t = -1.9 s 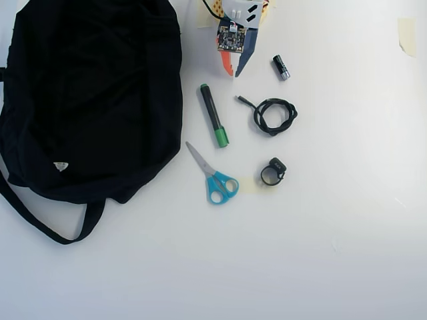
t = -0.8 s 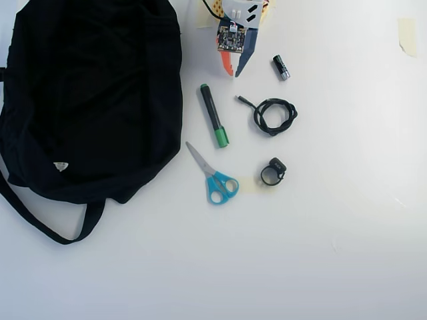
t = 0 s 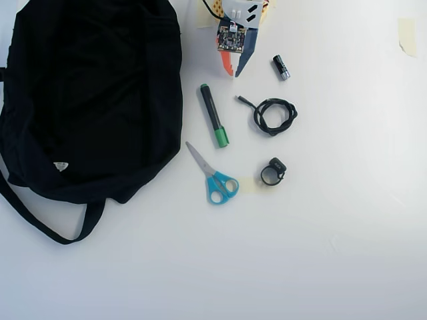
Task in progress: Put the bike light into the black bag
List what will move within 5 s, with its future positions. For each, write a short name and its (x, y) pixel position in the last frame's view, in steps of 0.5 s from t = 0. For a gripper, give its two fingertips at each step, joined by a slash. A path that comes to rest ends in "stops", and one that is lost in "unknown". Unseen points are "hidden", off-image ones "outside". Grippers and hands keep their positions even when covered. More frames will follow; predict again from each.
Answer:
gripper: (238, 80)/(237, 80) (238, 80)/(237, 80) (236, 97)/(236, 97) (253, 104)/(253, 104) (260, 139)/(260, 139) (265, 196)/(265, 196) (242, 198)/(242, 198) (241, 195)/(241, 195) (258, 163)/(258, 163) (263, 146)/(263, 146) (264, 131)/(264, 131)

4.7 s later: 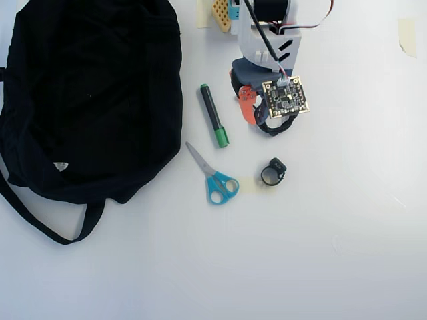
gripper: (262, 140)/(262, 140) (263, 131)/(263, 131) (262, 135)/(262, 135) (263, 158)/(263, 158) (276, 173)/(276, 173) (290, 177)/(290, 178) (300, 175)/(299, 182) (301, 173)/(300, 180) (301, 175)/(300, 185) stops

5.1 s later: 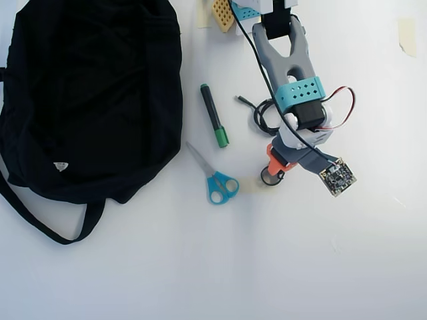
black bike light with strap: (274, 171) (271, 169) (274, 167) (277, 163) (278, 158) (277, 148) (263, 118) (249, 87) (207, 77) (168, 61) (118, 42)
gripper: (298, 173)/(297, 184) (296, 172)/(294, 182) (295, 171)/(294, 175) (295, 171)/(295, 175) (298, 161)/(297, 165) (298, 156)/(297, 161) (291, 126)/(290, 131) (266, 102)/(264, 106) (224, 96)/(221, 100) (175, 84)/(170, 86) (125, 66)/(120, 65)

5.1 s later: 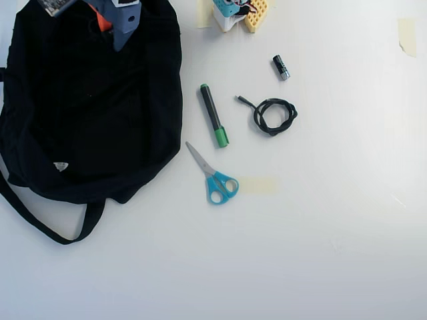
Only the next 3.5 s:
black bike light with strap: (108, 38) (93, 60) (91, 75) stops
gripper: (107, 64)/(101, 62) (86, 72)/(78, 69) (117, 71)/(104, 69) (272, 105)/(272, 105) (289, 79)/(289, 79) (255, 79)/(255, 79) (243, 82)/(243, 82) (242, 80)/(242, 80)

